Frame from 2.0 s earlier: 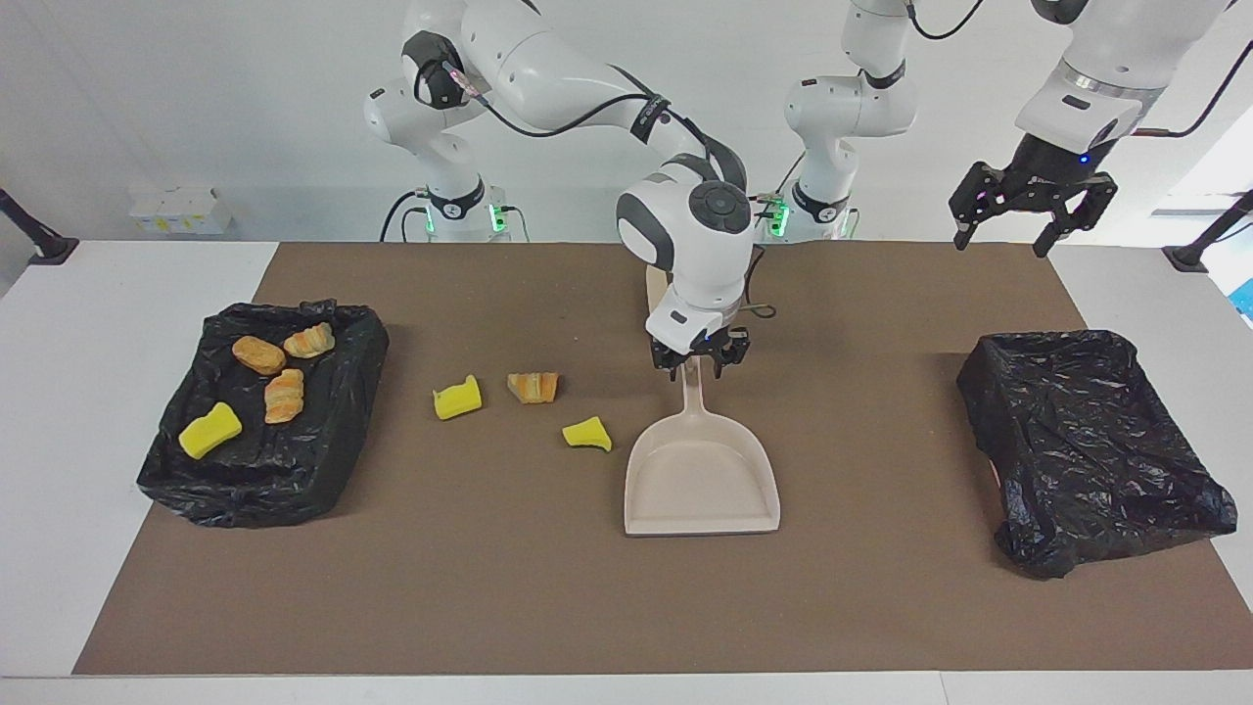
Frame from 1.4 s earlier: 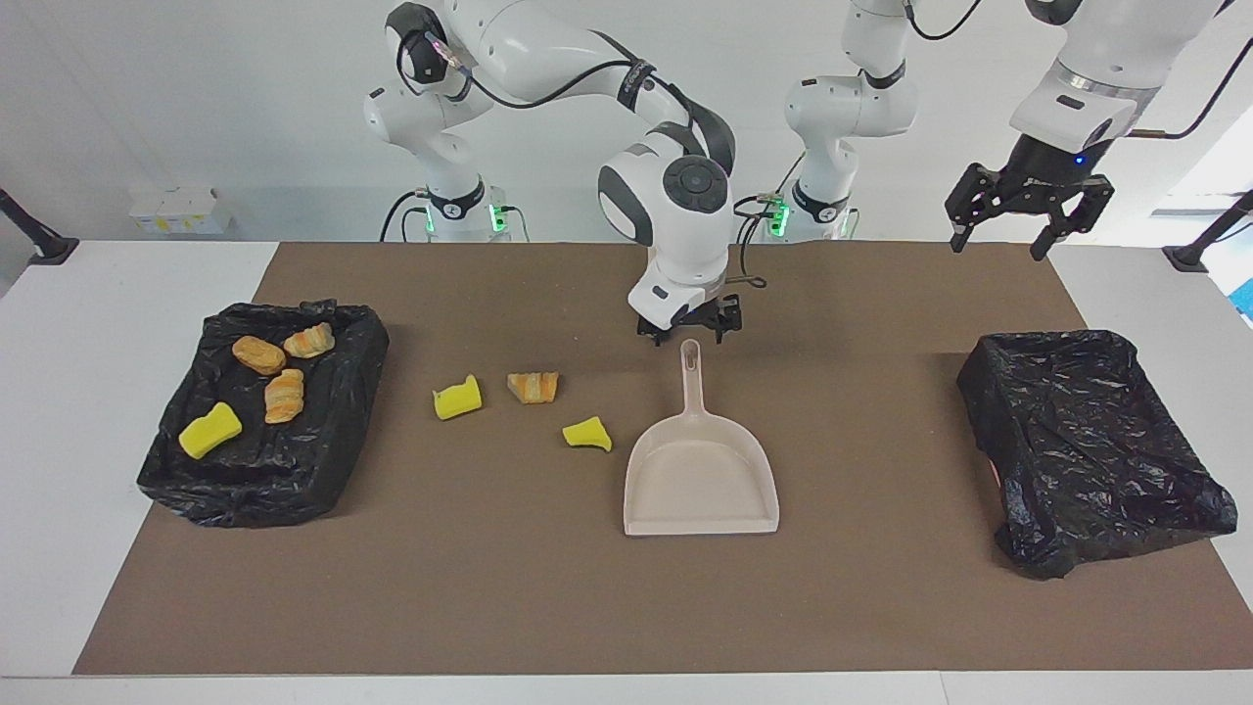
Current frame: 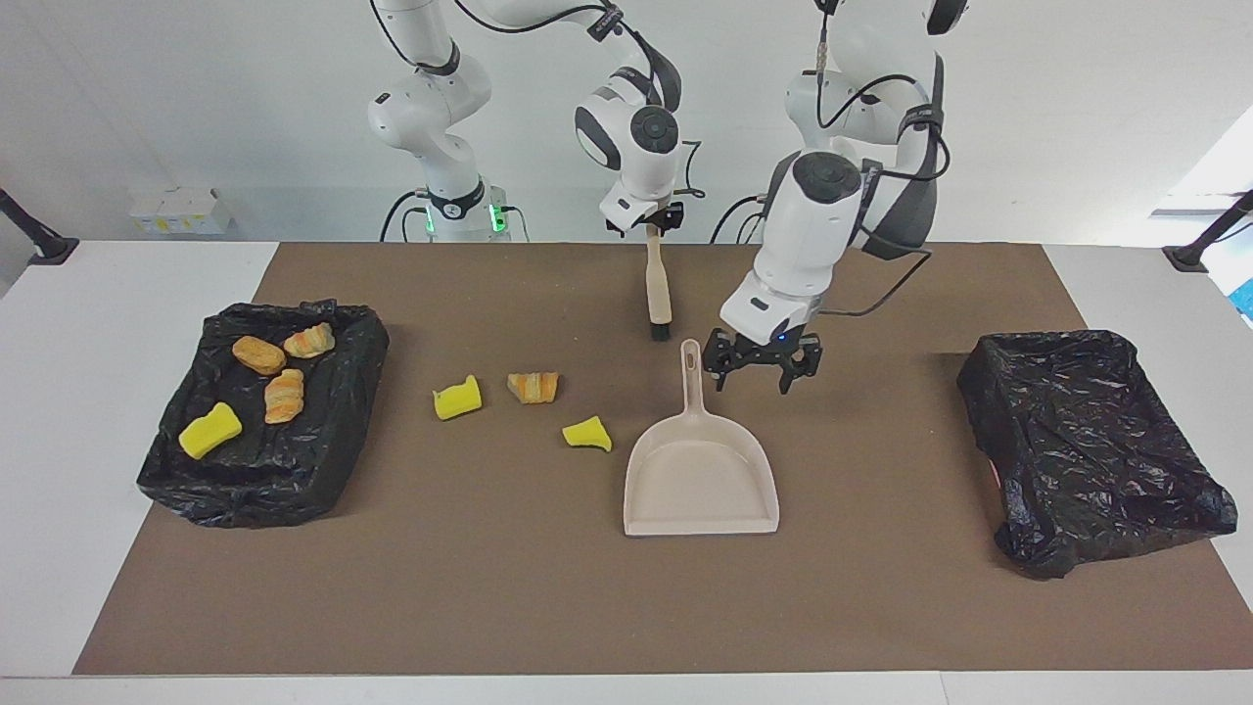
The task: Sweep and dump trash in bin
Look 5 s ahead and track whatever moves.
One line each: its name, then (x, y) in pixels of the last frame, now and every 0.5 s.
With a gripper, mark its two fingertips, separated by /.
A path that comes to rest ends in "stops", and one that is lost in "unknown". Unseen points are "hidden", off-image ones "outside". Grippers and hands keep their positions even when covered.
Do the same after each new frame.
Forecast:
beige dustpan: (701, 466) (701, 466) (701, 466) (701, 466) (701, 466) (701, 466) (696, 465) (688, 455) (691, 427) (698, 406) (699, 392)
beige hand brush: (658, 290) (658, 290) (652, 290) (644, 293) (602, 297) (538, 307) (463, 328) (421, 347) (433, 353) (473, 356) (533, 359)
larger yellow sponge piece: (458, 400) (458, 400) (458, 400) (458, 400) (458, 400) (458, 400) (458, 400) (458, 400) (467, 397) (501, 393) (558, 391)
croissant piece: (533, 388) (533, 388) (533, 388) (533, 388) (533, 388) (533, 388) (533, 388) (533, 388) (533, 388) (546, 382) (576, 371)
robot's left gripper: (723, 386)/(782, 389) (690, 395)/(745, 398) (683, 391)/(737, 395) (678, 387)/(731, 394) (677, 387)/(731, 395) (666, 385)/(718, 394) (682, 393)/(703, 396) (703, 381)/(721, 386) (729, 354)/(745, 364) (753, 351)/(763, 365) (764, 349)/(772, 363)
robot's right gripper: (623, 234)/(661, 234) (627, 232)/(659, 231) (639, 233)/(652, 233) (634, 234)/(647, 234) (605, 238)/(619, 239) (553, 245)/(567, 248) (459, 263)/(474, 267) (418, 283)/(433, 284) (424, 291)/(439, 292) (465, 296)/(479, 297) (538, 302)/(552, 303)

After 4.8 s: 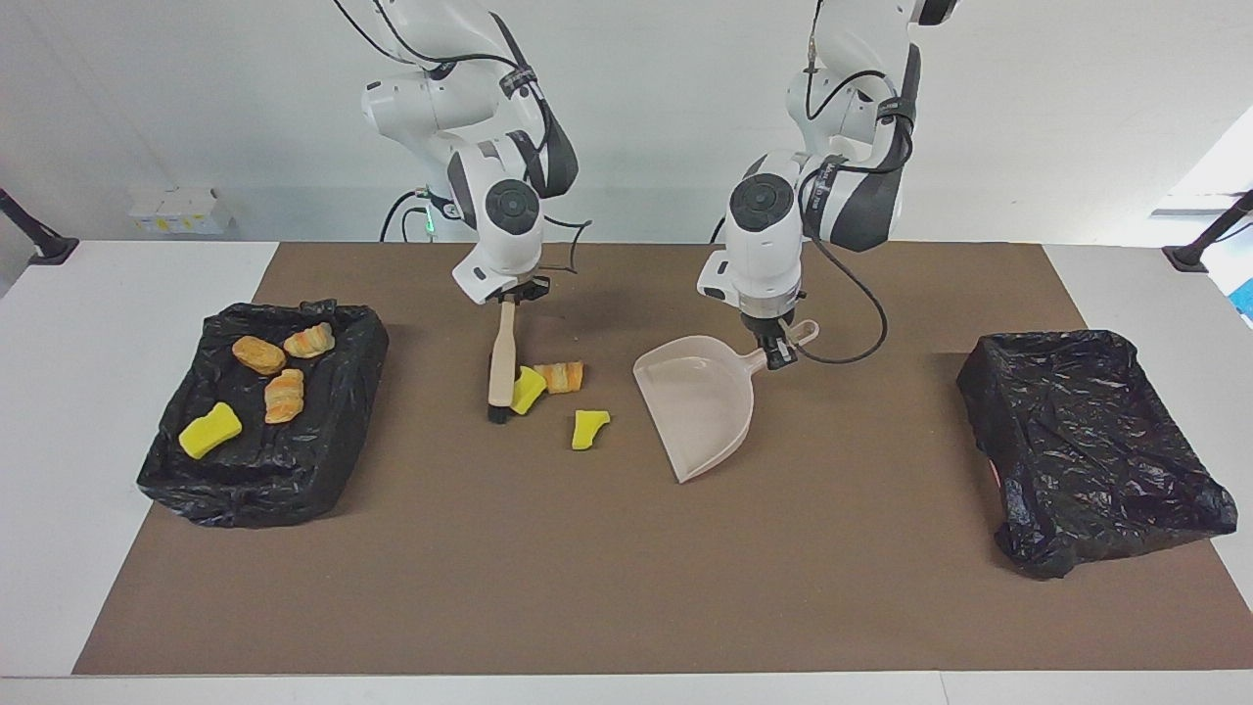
beige dustpan: (703, 398) (695, 386) (691, 376) (691, 372) (692, 375) (697, 382) (697, 382) (697, 382) (697, 382) (700, 387) (701, 394)
beige hand brush: (503, 358) (574, 360) (618, 357) (605, 346) (576, 344) (555, 349) (594, 356) (633, 355) (634, 354) (608, 371) (592, 410)
larger yellow sponge piece: (527, 390) (600, 392) (650, 394) (666, 394) (669, 397) (675, 403) (675, 403) (675, 403) (675, 403) (681, 411) (685, 419)
smaller yellow sponge piece: (587, 427) (603, 434) (620, 439) (629, 441) stops
croissant piece: (558, 376) (599, 364) (631, 350) (636, 343) (619, 346) (619, 351) (621, 351) (664, 345) (680, 346) (681, 351) (681, 358)
robot's right gripper: (504, 300)/(518, 301) (576, 301)/(590, 302) (633, 298)/(647, 297) (602, 276)/(616, 275) (560, 281)/(574, 279) (533, 290)/(548, 288) (568, 302)/(581, 299) (624, 295)/(637, 293) (625, 295)/(638, 293) (585, 305)/(600, 303) (563, 355)/(578, 353)

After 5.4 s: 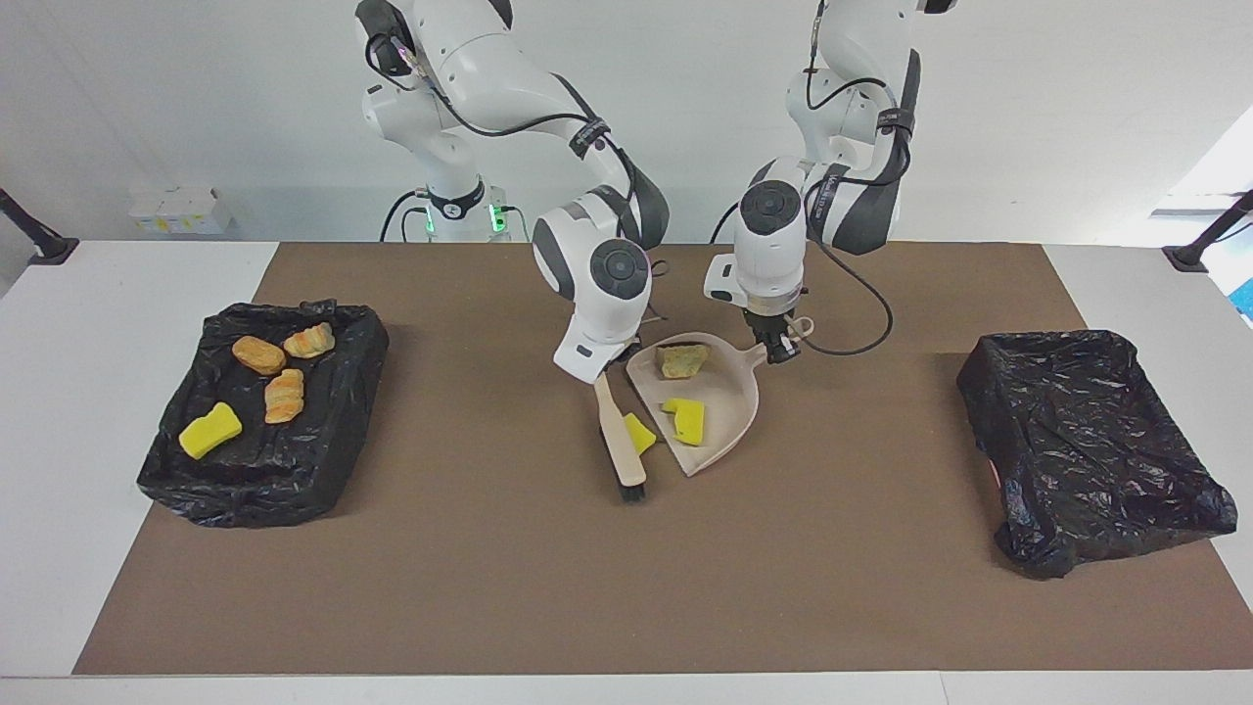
beige dustpan: (701, 394) (701, 394) (700, 395) (693, 399) (685, 392) (773, 410) (875, 410) (999, 394) (1104, 394) (1149, 395) (1165, 400)
beige hand brush: (617, 433) (641, 412) (653, 393) (621, 377) (597, 354) (601, 342) (625, 332) (662, 327) stops
larger yellow sponge piece: (685, 419) (699, 407) (707, 398) (696, 401) (687, 400) (775, 417) (879, 416) (1007, 399) (1111, 398) (1156, 400) (1169, 407)
smaller yellow sponge piece: (638, 435) (662, 411) (675, 393) (653, 391) (644, 382) (734, 400) (837, 402) (961, 388) (1063, 391) (1107, 397) (1120, 407)
croissant piece: (681, 358) (681, 358) (680, 359) (673, 362) (675, 357) (762, 371) (858, 368) (969, 351) (1064, 351) (1104, 353) (1115, 359)
robot's left gripper: (762, 347)/(772, 361) (761, 346)/(771, 359) (761, 345)/(771, 358) (753, 354)/(763, 367) (754, 368)/(758, 382) (838, 394)/(842, 409) (952, 385)/(963, 401) (1090, 350)/(1106, 366) (1193, 343)/(1212, 359) outside outside
robot's right gripper: (589, 370)/(603, 367) (622, 351)/(636, 347) (621, 334)/(634, 330) (583, 314)/(597, 310) (563, 290)/(577, 287) (553, 277)/(568, 275) (614, 264)/(628, 264) (649, 272)/(662, 272) (643, 271)/(673, 270) (602, 264)/(654, 265) (539, 276)/(598, 274)

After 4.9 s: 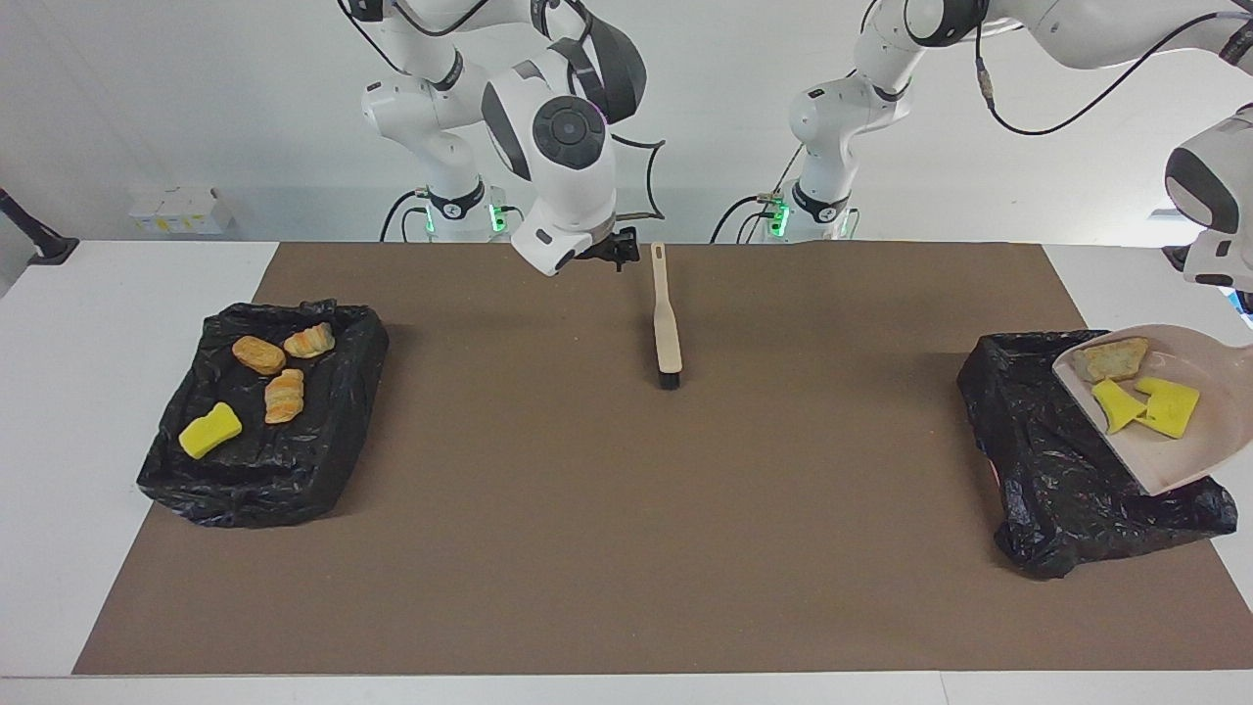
beige dustpan: (1161, 400) (1179, 393) (1195, 382) (1167, 394) (1124, 413) (977, 458) (836, 500) (770, 509) (717, 515) (694, 520) (687, 517)
larger yellow sponge piece: (1167, 405) (1172, 404) (1143, 414) hidden hidden hidden (1149, 445) stops
croissant piece: (1112, 360) (1120, 354) (1048, 381) (1030, 388) (1030, 388) hidden (1030, 388) stops
robot's left gripper: outside outside outside outside (1214, 329)/(1237, 346) (1019, 379)/(1042, 391) (840, 408)/(862, 412) (754, 419)/(774, 420) (694, 433)/(714, 433) (677, 436)/(697, 436) (657, 429)/(698, 430)
robot's right gripper: (557, 270)/(614, 268) (472, 292)/(537, 285) (365, 306)/(437, 300) (293, 292)/(368, 294) (289, 274)/(361, 277) (304, 267)/(373, 270) stops

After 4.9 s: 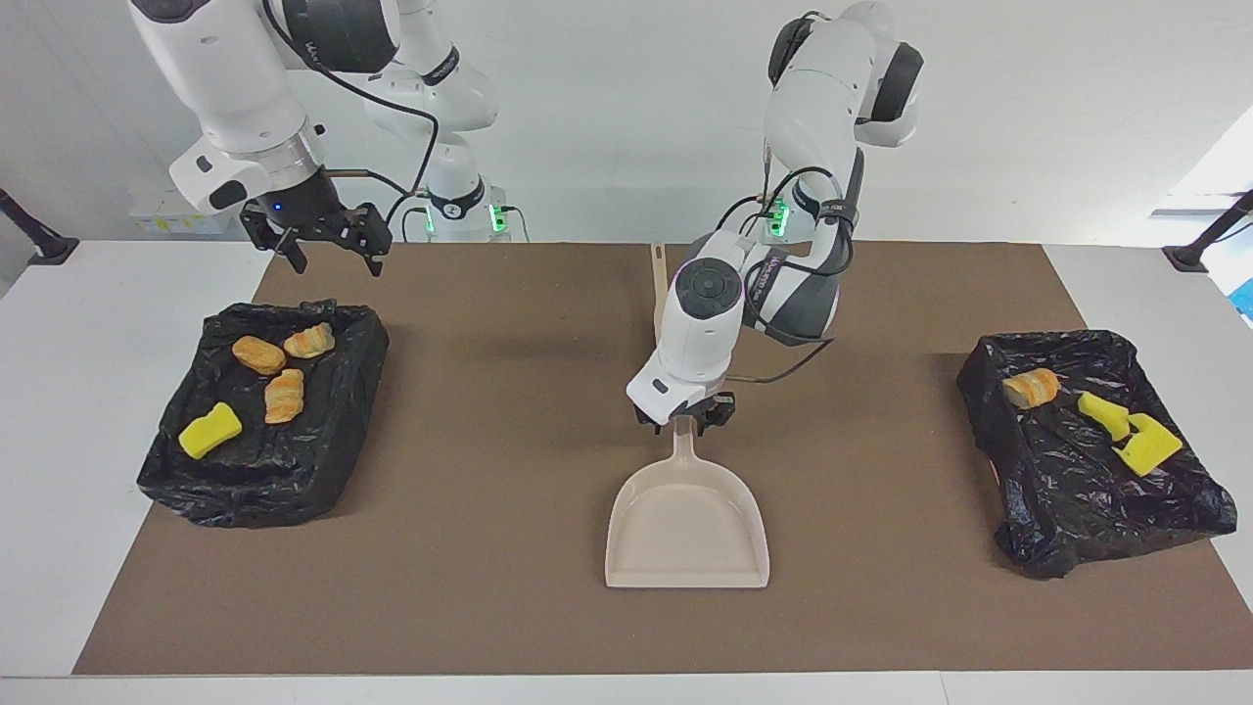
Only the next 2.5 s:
robot's left gripper: (661, 430)/(697, 431) (670, 414)/(727, 414) (805, 367)/(869, 370) (914, 289)/(985, 293) (964, 242)/(1039, 250) (975, 244)/(1050, 252)

